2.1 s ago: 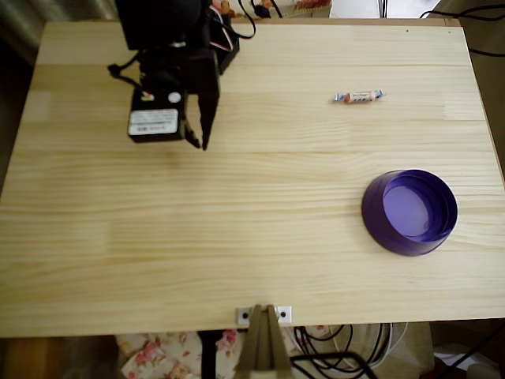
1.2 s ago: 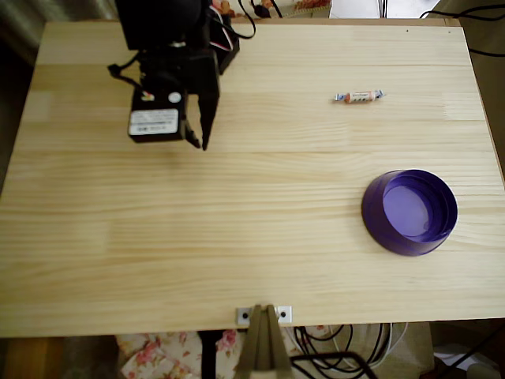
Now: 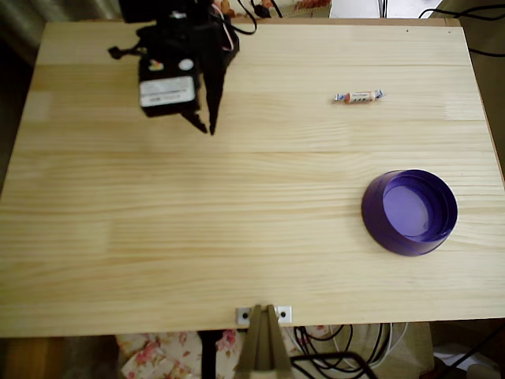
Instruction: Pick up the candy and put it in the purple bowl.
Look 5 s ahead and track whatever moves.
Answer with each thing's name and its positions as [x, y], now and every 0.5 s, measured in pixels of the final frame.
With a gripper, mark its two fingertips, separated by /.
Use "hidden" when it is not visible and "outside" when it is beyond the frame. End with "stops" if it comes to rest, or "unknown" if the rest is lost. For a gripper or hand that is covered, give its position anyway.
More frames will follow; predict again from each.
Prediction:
wrapped candy roll: [360, 97] [360, 97] [360, 97] [360, 97] [360, 97] [360, 97] [360, 97] [360, 97] [360, 97] [362, 95] [380, 107]
gripper: [210, 133]/[210, 133] [230, 122]/[230, 122] [305, 113]/[305, 113] [317, 114]/[316, 115] [344, 79]/[343, 91] [349, 75]/[347, 92] [349, 80]/[348, 95] [355, 84]/[353, 100] [360, 91]/[358, 107] [361, 94]/[360, 100] [386, 98]/[384, 105]

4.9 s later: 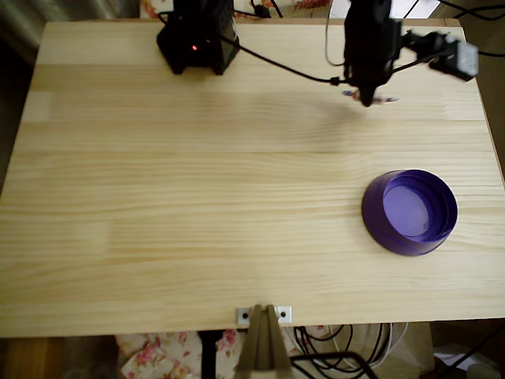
wrapped candy roll: [369, 97] [421, 145] [432, 191] [416, 209] [412, 211] stops
gripper: [371, 98]/[369, 104] [436, 139]/[432, 147] [434, 196]/[428, 203] [433, 205]/[424, 216] [402, 207]/[401, 207] [351, 214]/[351, 214] [319, 138]/[319, 138] [221, 120]/[221, 120] [174, 128]/[174, 128] [186, 136]/[186, 136] [193, 141]/[193, 141]

